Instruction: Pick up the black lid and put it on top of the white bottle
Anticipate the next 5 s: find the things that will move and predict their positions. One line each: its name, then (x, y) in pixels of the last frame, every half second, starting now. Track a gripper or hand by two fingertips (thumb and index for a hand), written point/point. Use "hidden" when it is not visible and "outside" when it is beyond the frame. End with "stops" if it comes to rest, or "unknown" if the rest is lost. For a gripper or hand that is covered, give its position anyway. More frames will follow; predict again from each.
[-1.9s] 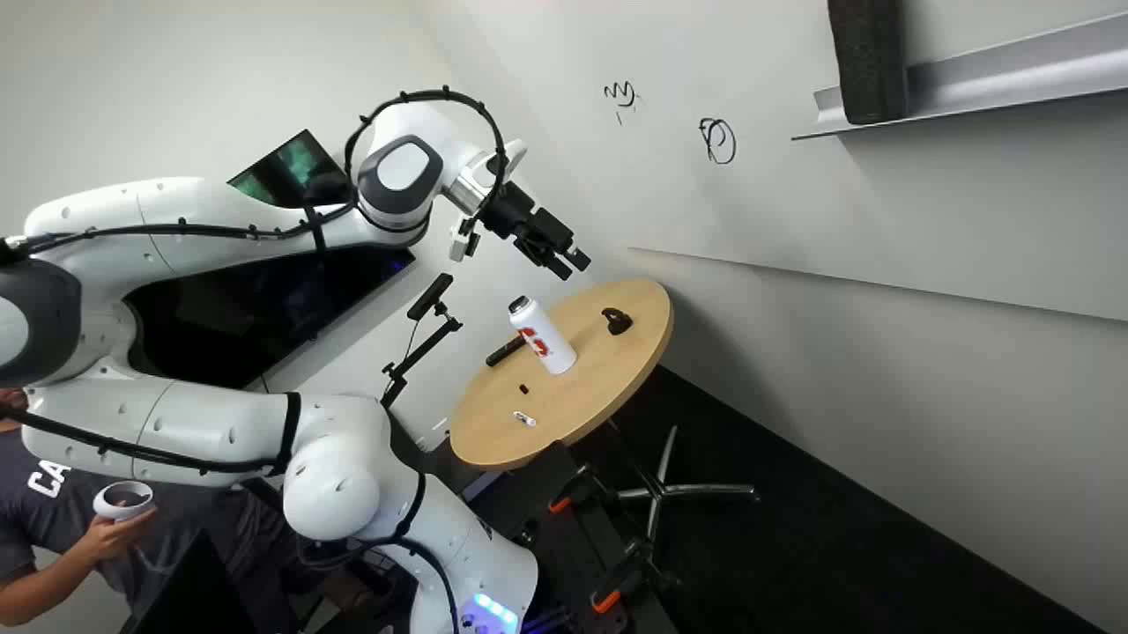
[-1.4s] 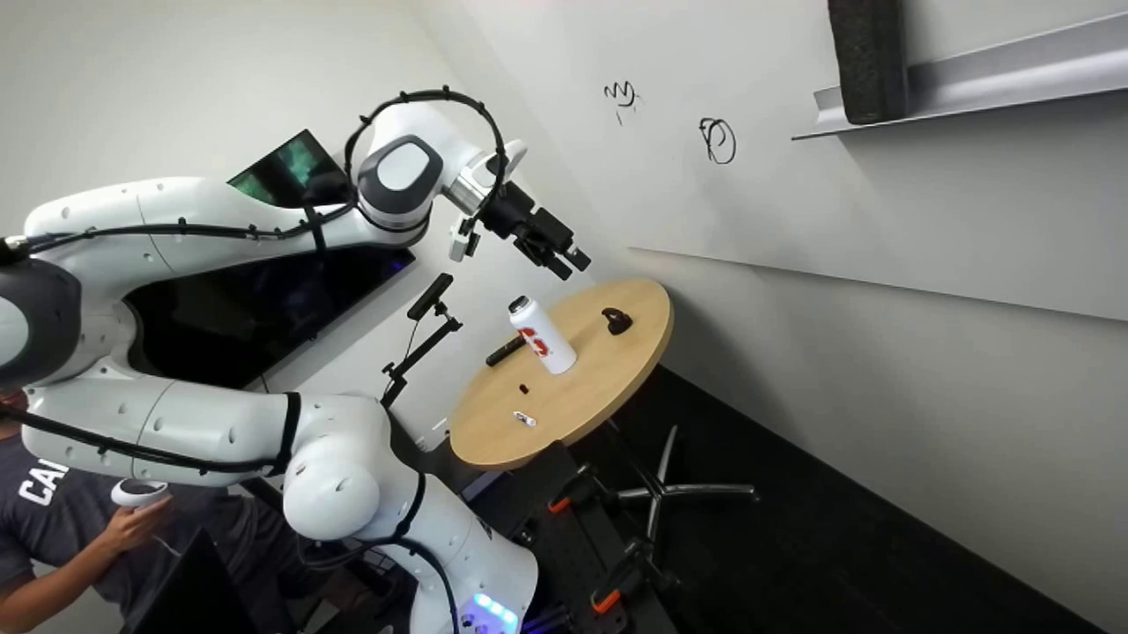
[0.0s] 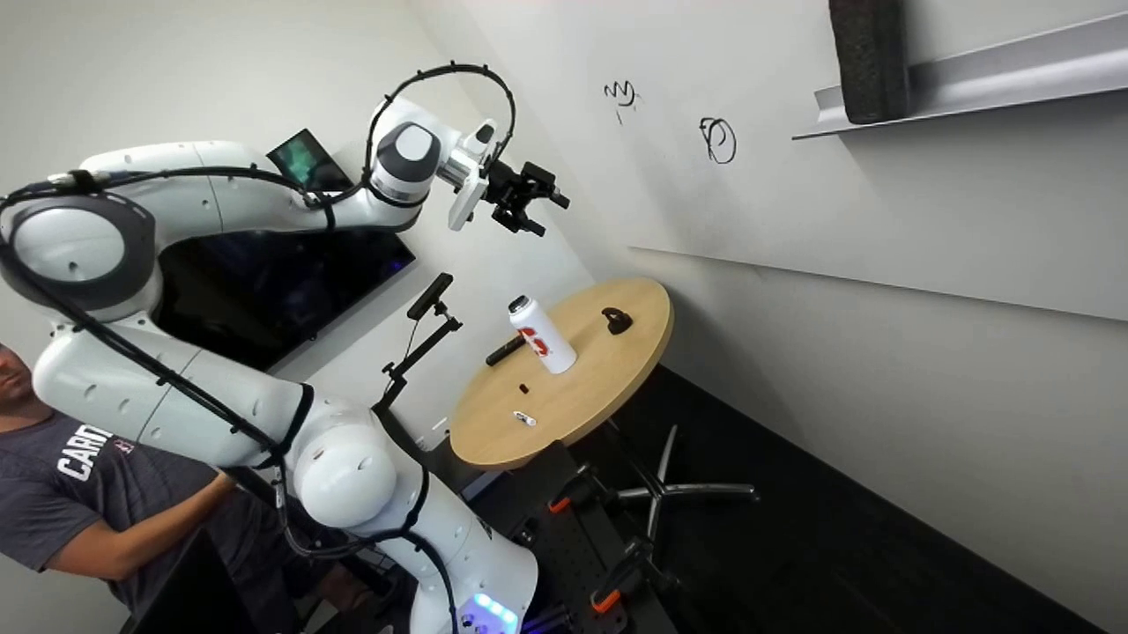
black lid: (617, 321) (617, 321) (617, 321) (617, 321) (617, 321) (617, 321) (617, 321) (618, 319) (620, 318) (614, 309) (597, 289)
human hand on the left: (233, 465)/(261, 461) (29, 502)/(66, 500) (138, 497)/(172, 481) (203, 499)/(230, 485) (157, 514)/(188, 501) (111, 528)/(147, 516) (95, 537)/(132, 523) (97, 531)/(134, 518) (98, 525)/(135, 513) (46, 504)/(84, 493) outside
gripper: (567, 206)/(545, 232) (570, 202)/(544, 230) (575, 215)/(549, 244) (594, 242)/(571, 269) (598, 263)/(578, 286) (600, 271)/(580, 294) (609, 296)/(587, 317) (624, 300)/(602, 320) (624, 307)/(613, 319) (616, 309)/(613, 312) (595, 283)/(592, 286)

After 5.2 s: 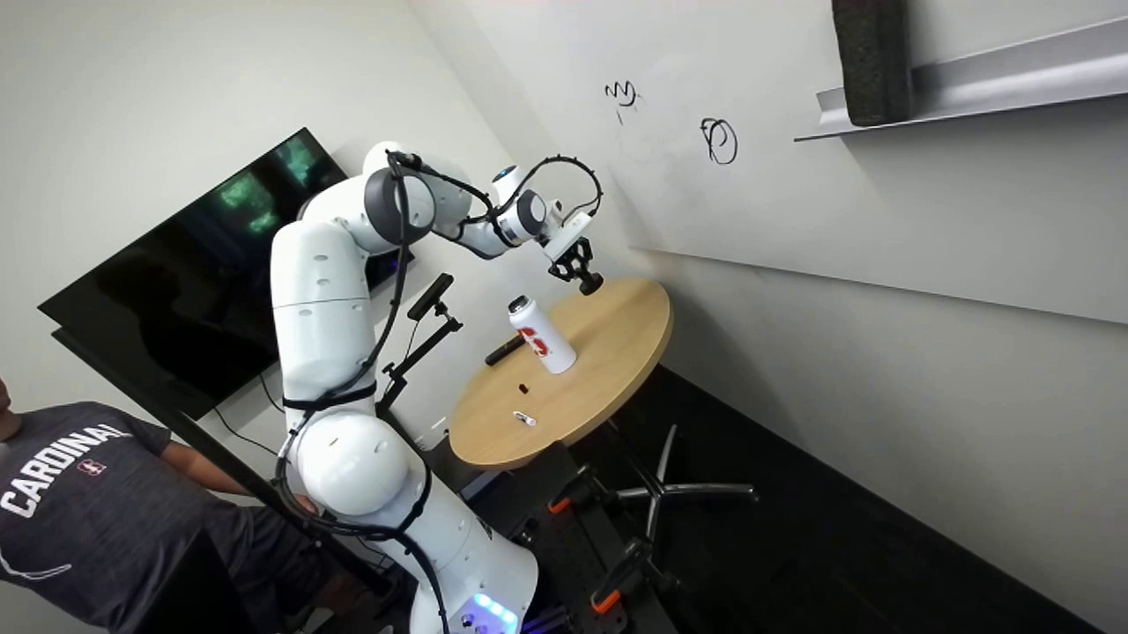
black lid: (589, 280) (558, 276) (527, 281) (502, 287) stops
gripper: (587, 276)/(584, 280) (560, 270)/(556, 273) (514, 278)/(511, 281) (501, 282)/(497, 286) stops

